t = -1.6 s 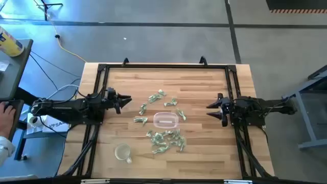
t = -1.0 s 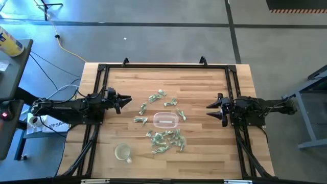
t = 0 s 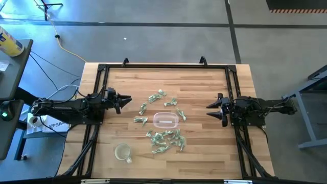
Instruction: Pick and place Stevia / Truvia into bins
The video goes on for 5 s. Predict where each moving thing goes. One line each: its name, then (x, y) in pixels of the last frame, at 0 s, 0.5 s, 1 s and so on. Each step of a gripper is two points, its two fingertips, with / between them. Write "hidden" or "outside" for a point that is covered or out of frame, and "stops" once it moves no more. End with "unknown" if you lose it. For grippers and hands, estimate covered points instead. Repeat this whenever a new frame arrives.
robot's left gripper: (131, 97)/(132, 99) (131, 97)/(132, 99) (131, 98)/(132, 99) (131, 96)/(131, 95) (123, 84)/(121, 84) (130, 94)/(130, 94) (132, 101)/(132, 102) (132, 102)/(132, 103) (132, 102)/(132, 103) (132, 101)/(132, 102) (131, 99)/(132, 100)
robot's right gripper: (206, 114)/(206, 108) (206, 114)/(206, 108) (206, 114)/(206, 108) (206, 108)/(206, 102) (214, 87)/(212, 86) (189, 105)/(193, 102) (185, 111)/(187, 106) (177, 113)/(178, 108) (179, 112)/(180, 109) (172, 100)/(172, 99) (164, 118)/(164, 118)

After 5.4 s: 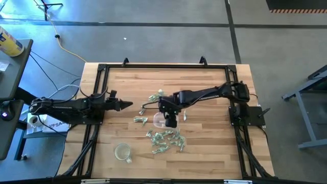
green sweetener packet 2: (144, 106) (144, 106) hidden hidden hidden (143, 107) hidden hidden hidden hidden (166, 121)
robot's left gripper: (132, 104)/(133, 105) (135, 102)/(138, 105) (143, 103)/(147, 105) (142, 103)/(148, 107) (141, 104)/(144, 105) (146, 103)/(147, 104) (146, 106)/(146, 107) (159, 113)/(159, 113) (167, 125)/(168, 125) (160, 113)/(165, 119) (153, 112)/(157, 118)
robot's right gripper: (167, 118)/(168, 113) (179, 103)/(181, 94) (190, 106)/(193, 97) (194, 105)/(197, 97) (193, 105)/(197, 97) (193, 105)/(197, 97) (193, 105)/(195, 97) (192, 107)/(194, 99) (195, 113)/(195, 104) (195, 117)/(194, 108) (192, 118)/(189, 110)

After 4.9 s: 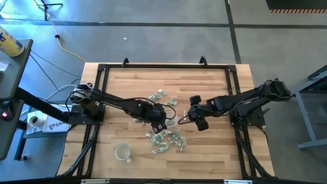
green sweetener packet 3: (184, 116) (184, 116) (184, 116) hidden hidden hidden (180, 113) hidden (161, 119) stops
robot's left gripper: (155, 114)/(158, 120) (146, 106)/(149, 111) (138, 102)/(141, 106) (139, 102)/(142, 105) (139, 101)/(142, 105) (138, 102)/(141, 105) (130, 94)/(133, 97) (130, 99)/(132, 102) (132, 98)/(134, 102) (142, 104)/(147, 105) (143, 106)/(148, 108)
robot's right gripper: (192, 119)/(189, 110) (190, 114)/(187, 106) (188, 117)/(184, 111) (188, 122)/(183, 116) (187, 121)/(183, 114) (187, 114)/(186, 112) (174, 112)/(174, 112) (163, 118)/(164, 116) (177, 110)/(177, 102) (187, 101)/(187, 93) (187, 98)/(188, 90)

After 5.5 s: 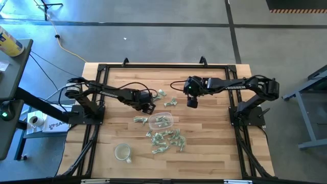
green sweetener packet 5: (174, 102) (174, 102) (174, 102) (174, 102) (174, 102) (172, 101) (168, 109) (164, 118) stops
robot's left gripper: (143, 108)/(147, 109) (145, 108)/(145, 108) (161, 110)/(161, 110) (159, 120)/(161, 122) (142, 109)/(146, 115) (134, 108)/(137, 112) (136, 112)/(139, 115) (134, 119)/(135, 123) (140, 117)/(140, 123) (139, 119)/(139, 120) (143, 117)/(143, 117)
robot's right gripper: (187, 98)/(189, 90) (186, 96)/(188, 89) (191, 99)/(192, 93) (182, 105)/(181, 98) (174, 105)/(175, 99) (174, 100)/(174, 98) (167, 110)/(167, 110) (166, 116)/(167, 111) (175, 112)/(177, 102) (178, 110)/(179, 102) (178, 110)/(178, 102)

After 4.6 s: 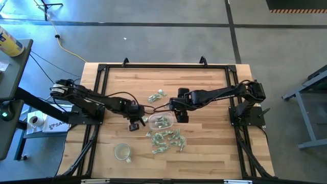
clear plastic container: (161, 121) (161, 121) (161, 121) (161, 121) (161, 121) (159, 120) (151, 116) (151, 116) (158, 118) stops
green sweetener packet 1: (163, 125) (163, 125) (163, 125) (163, 125) (163, 125) (161, 124) (154, 120) (154, 120) (161, 121) stops
green sweetener packet 2: (161, 122) (161, 122) (161, 122) (161, 122) (161, 122) (159, 121) (152, 118) (151, 118) (158, 120) stops
green sweetener packet 3: (161, 119) (161, 119) (161, 119) (161, 119) (161, 119) (159, 118) (153, 114) (152, 114) (159, 116) stops
green sweetener packet 4: (159, 120) (159, 120) (159, 120) (159, 120) (159, 120) (157, 119) (150, 116) (149, 116) (156, 118) stops
green sweetener packet 5: (163, 120) (163, 120) (163, 120) (163, 120) (163, 120) (162, 119) (155, 116) (155, 116) (162, 117) stops
green sweetener packet 6: (145, 121) (145, 121) hidden hidden hidden hidden (147, 119) (147, 119) (153, 121) stops
green sweetener packet 8: (138, 120) hidden (139, 121) (144, 123) (146, 123) (145, 123) hidden hidden (139, 121) stops
robot's left gripper: (139, 119)/(139, 120) (145, 117)/(145, 117) (153, 119)/(153, 119) (158, 120)/(158, 121) (160, 121)/(160, 122) (154, 119)/(155, 124) (135, 111)/(140, 116) (134, 111)/(137, 113) (145, 113)/(146, 115) (136, 105)/(138, 107) (132, 102)/(134, 103)
robot's right gripper: (178, 110)/(179, 102) (178, 110)/(178, 102) (178, 110)/(178, 102) (178, 110)/(178, 102) (187, 109)/(188, 101) (187, 109)/(187, 101) (184, 102)/(185, 95) (183, 103)/(184, 95) (183, 102)/(183, 95) (178, 105)/(176, 98) (176, 103)/(176, 96)

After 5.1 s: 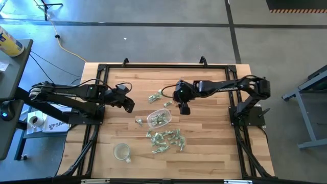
green sweetener packet 7: (168, 104) (168, 104) (167, 104) (165, 101) (162, 100) (161, 113) (159, 117) stops
robot's left gripper: (133, 102)/(135, 104) (133, 103)/(135, 104) (133, 103)/(135, 104) (133, 103)/(135, 105) (132, 104)/(134, 106) (132, 111)/(134, 113) (138, 119)/(138, 122) (142, 119)/(141, 126) (143, 119)/(142, 122) (153, 112)/(153, 112) (156, 112)/(157, 118)
robot's right gripper: (175, 106)/(175, 100) (170, 106)/(168, 99) (169, 108)/(168, 102) (167, 102)/(167, 102) (165, 107)/(165, 107) (165, 116)/(165, 111) (180, 111)/(178, 100) (189, 111)/(187, 100) (191, 112)/(189, 102) (191, 103)/(190, 92) (184, 100)/(182, 90)

